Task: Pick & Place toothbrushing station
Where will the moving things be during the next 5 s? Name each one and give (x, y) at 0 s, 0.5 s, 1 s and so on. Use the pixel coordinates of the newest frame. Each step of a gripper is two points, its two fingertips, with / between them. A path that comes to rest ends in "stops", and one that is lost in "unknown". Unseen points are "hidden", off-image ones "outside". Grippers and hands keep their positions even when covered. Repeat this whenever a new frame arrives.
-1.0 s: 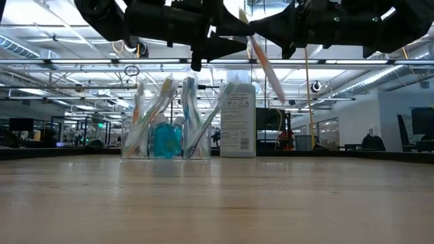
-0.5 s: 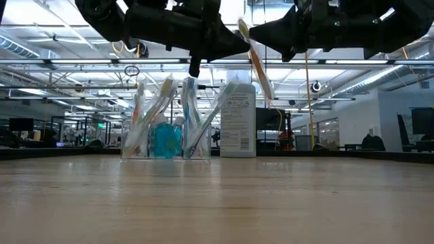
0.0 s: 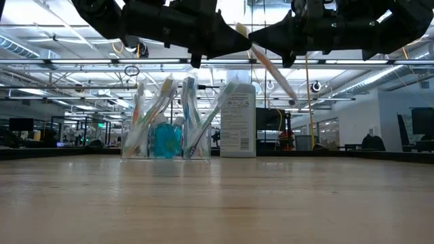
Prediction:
orange toothbrush in clear wrapper: (267, 62) (264, 65) (261, 67) (249, 68) (199, 57) (159, 60) (141, 86) (133, 112) stops
robot's left gripper: (248, 44)/(249, 43) (246, 47)/(252, 36) (251, 40)/(252, 38) (249, 45)/(250, 44) (213, 40)/(214, 40) (164, 38)/(164, 38) (148, 59)/(149, 59) (135, 94)/(139, 93) (134, 101)/(138, 100) (134, 102)/(138, 101) (134, 105)/(137, 105)
robot's right gripper: (250, 39)/(250, 39) (250, 39)/(250, 39) (250, 34)/(250, 35) (251, 43)/(251, 46) (255, 58)/(254, 63) (258, 69)/(257, 74) (258, 69)/(257, 74) (254, 56)/(253, 61) (251, 34)/(250, 39) (252, 44)/(251, 50) (255, 58)/(255, 64)

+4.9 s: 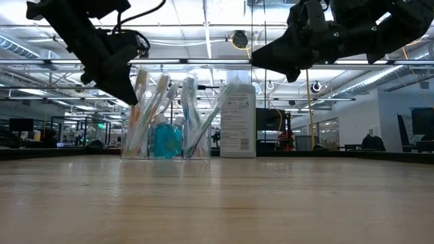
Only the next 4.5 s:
robot's left gripper: (134, 103)/(137, 102) (138, 104)/(140, 104) (133, 116)/(138, 116) (114, 85)/(118, 83) (116, 45)/(115, 42) (111, 41)/(109, 38) (104, 47)/(101, 44) (108, 58)/(105, 56) stops
robot's right gripper: (254, 56)/(254, 61) (257, 65)/(257, 71) (258, 67)/(258, 73) (289, 53)/(287, 58) (330, 39)/(322, 45) (358, 26)/(348, 34) (364, 33)/(353, 40) (360, 46)/(349, 53) stops

